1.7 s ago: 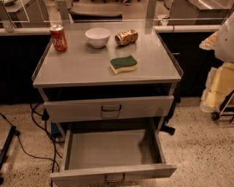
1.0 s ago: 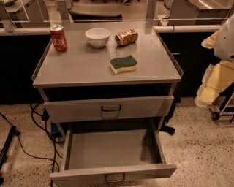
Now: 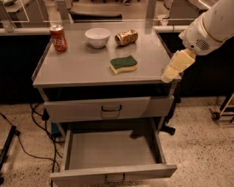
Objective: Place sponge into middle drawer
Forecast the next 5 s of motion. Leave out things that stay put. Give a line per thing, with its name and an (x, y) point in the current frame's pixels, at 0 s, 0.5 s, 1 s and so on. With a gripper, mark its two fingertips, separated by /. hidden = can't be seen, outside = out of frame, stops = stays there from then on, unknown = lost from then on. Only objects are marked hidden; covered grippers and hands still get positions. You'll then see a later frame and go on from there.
robot gripper: (165, 79)/(180, 36) (147, 70)/(161, 30) (139, 68)/(154, 29) (136, 69)/(154, 29) (129, 69)/(150, 32) (122, 69)/(144, 36) (115, 70)/(137, 40) (110, 73)/(131, 44) (109, 76)/(128, 48) (109, 75)/(127, 50) (111, 71)/(122, 57)

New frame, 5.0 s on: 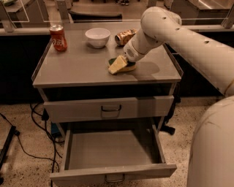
green and yellow sponge: (122, 65) (122, 64) (122, 65) (122, 66) (124, 70) (122, 77) (121, 85) (120, 97) (117, 104) (116, 110) (121, 117)
robot gripper: (111, 71)/(122, 57) (111, 71)/(122, 57) (112, 72)/(122, 57) (113, 74)/(123, 58) (117, 79)/(125, 60) (117, 88)/(124, 67) (116, 96)/(122, 74) (116, 109)/(122, 85) (113, 117)/(119, 92) (112, 123)/(119, 97) (117, 130)/(124, 103)

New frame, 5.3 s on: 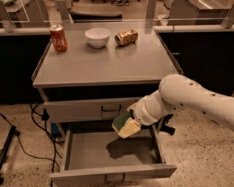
green and yellow sponge: (125, 123) (124, 130) (124, 133) (123, 140) (121, 144) (121, 147) (117, 149) (112, 152) (110, 154) stops
robot gripper: (121, 136)/(128, 110) (120, 142)/(126, 117) (121, 145)/(127, 121) (120, 152)/(125, 127) (118, 157)/(123, 132) (119, 159)/(122, 135) (115, 161)/(117, 137) (111, 162)/(112, 140) (109, 164)/(109, 142) stops

